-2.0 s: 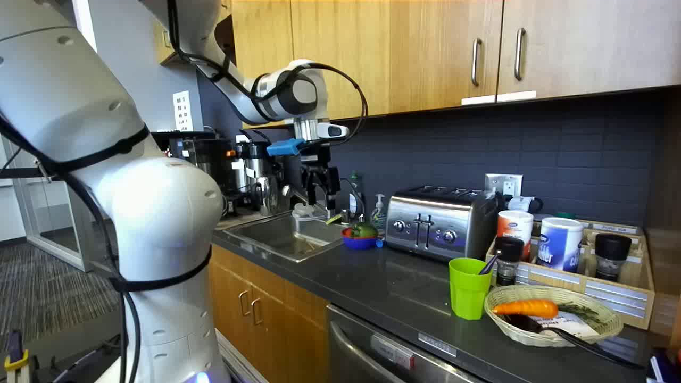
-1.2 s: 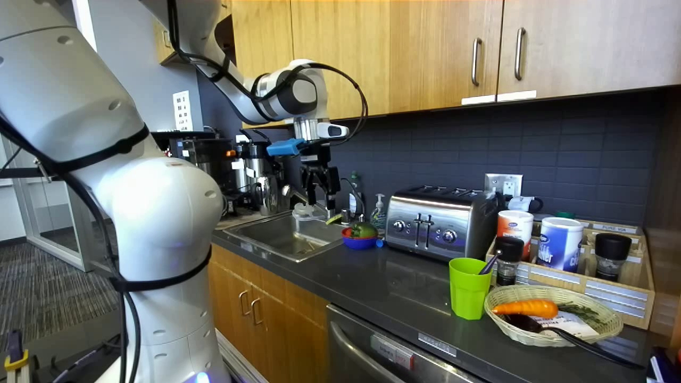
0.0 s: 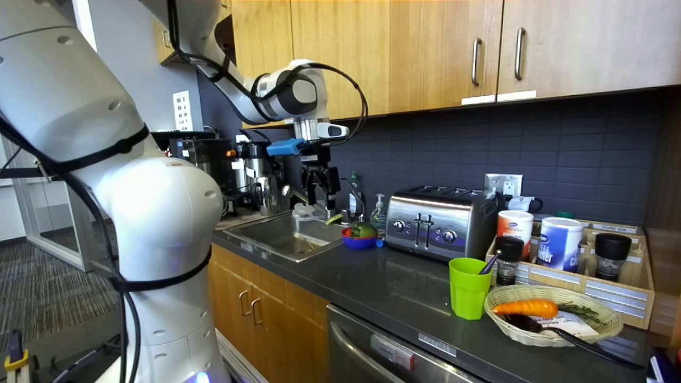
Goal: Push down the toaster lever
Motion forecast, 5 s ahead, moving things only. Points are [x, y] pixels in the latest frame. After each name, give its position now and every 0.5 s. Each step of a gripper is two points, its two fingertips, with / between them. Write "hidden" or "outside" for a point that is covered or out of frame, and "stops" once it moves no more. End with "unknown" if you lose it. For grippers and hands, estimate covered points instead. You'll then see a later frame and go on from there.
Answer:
gripper: [331, 209]/[314, 205] [333, 210]/[315, 205] [354, 207]/[335, 201] [391, 203]/[370, 199] [401, 202]/[379, 196] [410, 200]/[388, 195] [425, 195]/[402, 190] [431, 197]/[408, 192] [431, 205]/[415, 201] [425, 207]/[423, 207] [426, 211]/[426, 211]

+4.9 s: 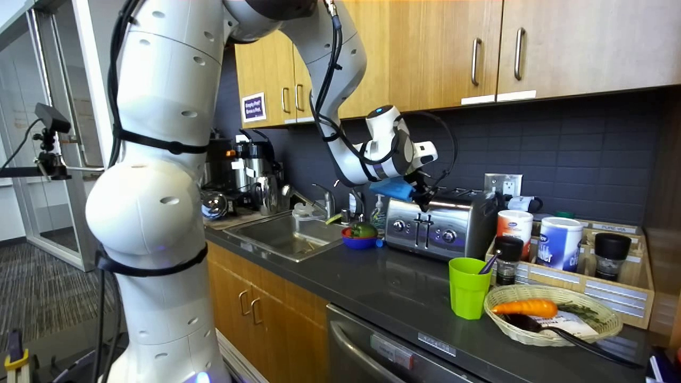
toaster lever: [427, 222] [427, 223] [427, 224] [427, 224] [427, 227] [426, 231] [426, 236] [426, 242] [426, 243] [426, 236] [426, 226]
gripper: [426, 210]/[425, 210] [427, 214]/[427, 214] [427, 220]/[427, 220] [428, 222]/[428, 221] [428, 223]/[428, 223] [427, 232]/[427, 232] [427, 236]/[427, 236] [427, 240]/[427, 239] [427, 240]/[427, 240] [427, 239]/[427, 239] [428, 224]/[428, 224]

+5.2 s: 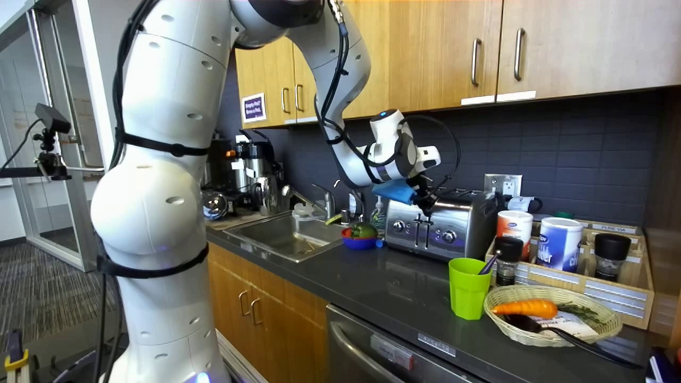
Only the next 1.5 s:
gripper: [429, 214]/[428, 214] [427, 197]/[426, 197] [412, 200]/[412, 200] [390, 211]/[381, 206]

